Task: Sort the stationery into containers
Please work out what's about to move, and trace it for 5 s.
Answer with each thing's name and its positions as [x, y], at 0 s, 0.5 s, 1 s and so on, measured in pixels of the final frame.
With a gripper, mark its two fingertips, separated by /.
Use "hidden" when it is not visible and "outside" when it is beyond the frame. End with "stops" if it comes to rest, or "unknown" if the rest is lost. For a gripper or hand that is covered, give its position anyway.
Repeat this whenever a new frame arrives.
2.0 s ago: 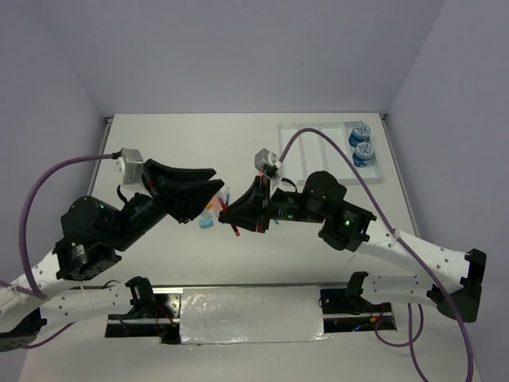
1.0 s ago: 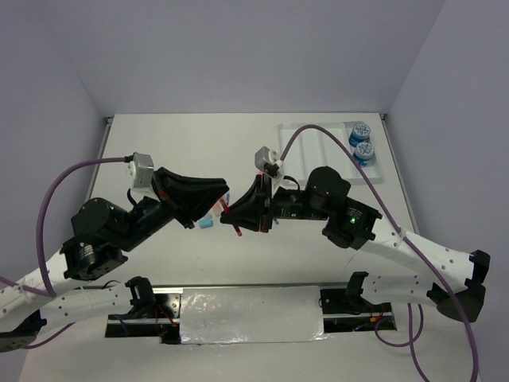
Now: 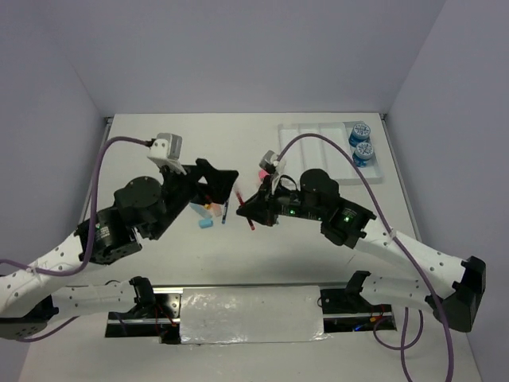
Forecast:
red pen: [245, 208] [321, 158] hidden hidden [330, 160] stops
light blue pen: [270, 210] [270, 210] [270, 210] [270, 210] [270, 210] [270, 210] [270, 210] [270, 210] [265, 212] [261, 214] [260, 228]
robot's left gripper: [206, 166]/[234, 170] [159, 175]/[190, 173] [157, 207]/[187, 211] [153, 210]/[182, 214] [143, 214]/[174, 213] [149, 214]/[180, 214] [152, 214]/[183, 214] stops
robot's right gripper: [237, 208]/[238, 207] [316, 155]/[317, 155] [335, 157]/[337, 157] [327, 153]/[341, 155] [254, 200]/[265, 196] [265, 214]/[273, 210] [267, 212]/[274, 208] [265, 214]/[272, 210] [262, 214]/[266, 212] [255, 211]/[259, 209] [253, 214]/[254, 213]

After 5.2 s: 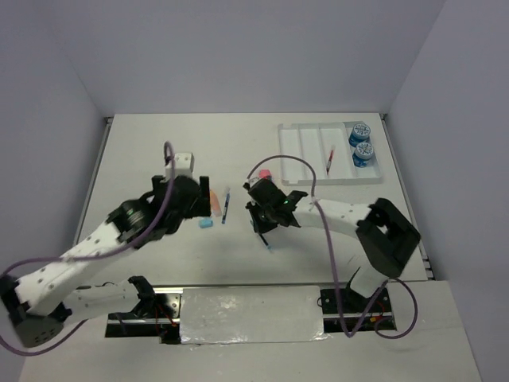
light blue pen: [260, 235] [282, 224] [287, 233] [287, 237] [288, 239] [280, 239] [265, 241] [244, 243] [236, 236] [235, 231] [236, 229]
clear pen cap: [227, 190] hidden [227, 190] [226, 190] [225, 190] [227, 177] [232, 165] [230, 179] [227, 190] [227, 196] [228, 198]
robot's left gripper: [176, 199]/[206, 199] [215, 182]/[233, 186] [221, 183]/[234, 187] [218, 185]/[231, 188] [220, 187]/[229, 189] [223, 188]/[226, 188] [228, 157]/[231, 157] [234, 177]/[235, 177] [224, 187]/[225, 188] [225, 191]/[225, 192] [226, 193]/[226, 194]
robot's right gripper: [257, 229]/[257, 229] [280, 219]/[281, 219] [284, 227]/[285, 227] [283, 231]/[284, 231] [283, 233]/[284, 232] [282, 232]/[283, 232] [264, 235]/[264, 235] [236, 237]/[237, 236] [233, 226]/[234, 225] stops

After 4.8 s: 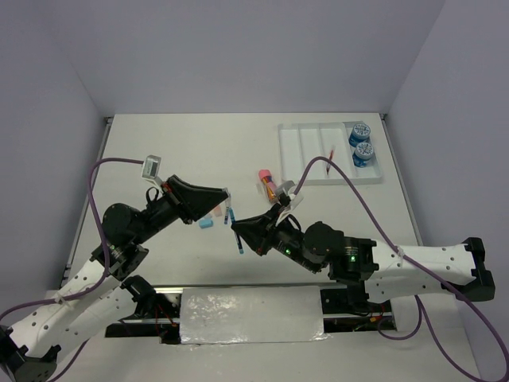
light blue pen: [236, 231] [235, 226] [223, 213] [215, 204] [215, 203] [213, 209] [207, 222] [206, 222] [205, 219] [206, 215] [207, 212]
clear pen cap: [227, 197] [228, 199] [216, 188] [208, 181] [208, 180] [204, 185] [200, 201] [198, 201] [197, 198] hidden hidden
robot's left gripper: [225, 192]/[226, 193] [227, 194]/[227, 195] [213, 181]/[214, 184] [212, 185]/[215, 189] [220, 188]/[220, 189] [215, 187]/[216, 189] [214, 211]/[214, 215] [213, 205]/[213, 215] [192, 169]/[203, 200] [203, 168]/[211, 182] [209, 177]/[211, 180]
robot's right gripper: [233, 223]/[233, 223] [232, 218]/[233, 217] [213, 203]/[214, 202] [211, 199]/[212, 198] [212, 199]/[212, 198] [206, 213]/[213, 202] [198, 235]/[202, 222] [193, 229]/[193, 227] [194, 225]/[194, 224] [196, 223]/[197, 221] [198, 216]/[198, 215]

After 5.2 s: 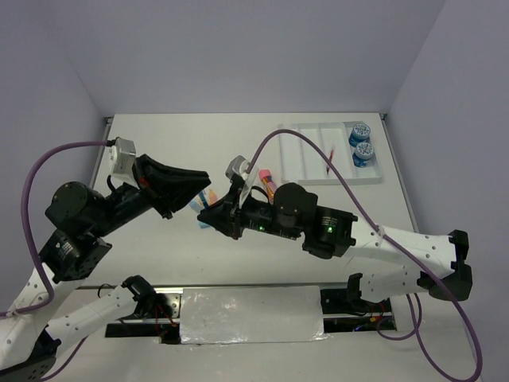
light blue pen: [208, 210] [202, 207] [210, 214] [230, 212] [236, 198] [239, 194] [238, 192] [236, 189] [233, 191] [249, 186] [306, 151]
clear pen cap: hidden hidden hidden hidden [217, 173] [221, 169] [222, 166] [222, 161] [225, 163] [248, 161] hidden
robot's left gripper: [209, 176]/[211, 179] [208, 175]/[210, 179] [205, 182]/[206, 184] [217, 190]/[219, 192] [213, 171]/[228, 191] [206, 163]/[217, 188] [222, 154]/[230, 170] [227, 155]/[229, 159] [232, 157]/[233, 160] [215, 160]/[240, 165] [162, 191]/[194, 193]
robot's right gripper: [198, 215]/[198, 213] [196, 209]/[197, 207] [199, 222]/[199, 220] [225, 215]/[225, 213] [222, 199]/[222, 197] [226, 198]/[227, 196] [225, 196]/[225, 194] [224, 191]/[224, 190] [215, 185]/[215, 184] [228, 198]/[229, 197] [310, 137]/[311, 138]

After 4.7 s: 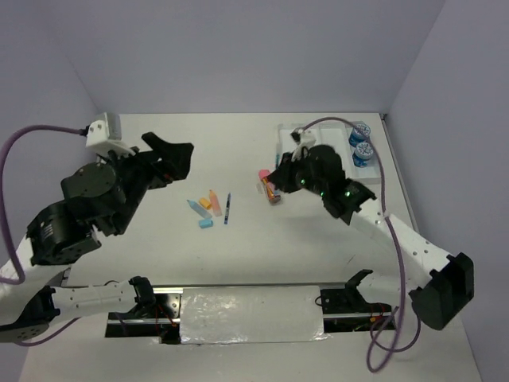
light blue pen: [277, 173] [330, 134] [339, 158] hidden [343, 157] stops
clear pen cap: [278, 151] hidden hidden hidden [342, 143] stops
robot's left gripper: [162, 151]/[192, 144] [164, 211]/[194, 216] [173, 216]/[202, 223] [150, 214]/[181, 213] [145, 213]/[177, 210] [151, 212]/[182, 211] [149, 212]/[181, 211] [150, 212]/[181, 211] [151, 212]/[182, 211] [152, 211]/[183, 211] [180, 215]/[209, 218]
robot's right gripper: [268, 177]/[269, 177] [328, 135]/[330, 135] [333, 152]/[342, 154] [295, 158]/[309, 159] [248, 199]/[253, 198] [249, 188]/[256, 186] [253, 187]/[260, 184] [254, 188]/[261, 186] [250, 190]/[258, 188] [249, 189]/[251, 188] [255, 191]/[257, 191]

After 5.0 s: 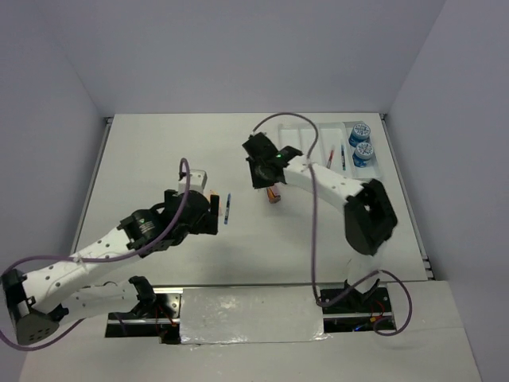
dark blue pen: [227, 208] [227, 208] [228, 209] [233, 209] [241, 214] [254, 225] [257, 228] [253, 226] [251, 225] stops
clear pen cap: hidden hidden hidden hidden hidden [280, 173] [272, 176] [260, 181] [250, 186] [250, 190] [249, 193]
robot's left gripper: [186, 214]/[215, 218] [222, 205]/[240, 209] [221, 205]/[236, 208] [228, 208]/[235, 209] [234, 213]/[234, 213] [258, 222]/[258, 222] [255, 225]/[255, 225] [252, 225]/[252, 225] stops
robot's right gripper: [257, 186]/[259, 186] [293, 182]/[295, 181] [290, 202]/[292, 201] [286, 206]/[288, 205] [281, 203]/[283, 203] [277, 187]/[278, 186] [259, 176]/[260, 175] [248, 184]/[248, 183] [247, 187]/[248, 185] [246, 193]/[247, 191] [246, 192]/[247, 191]

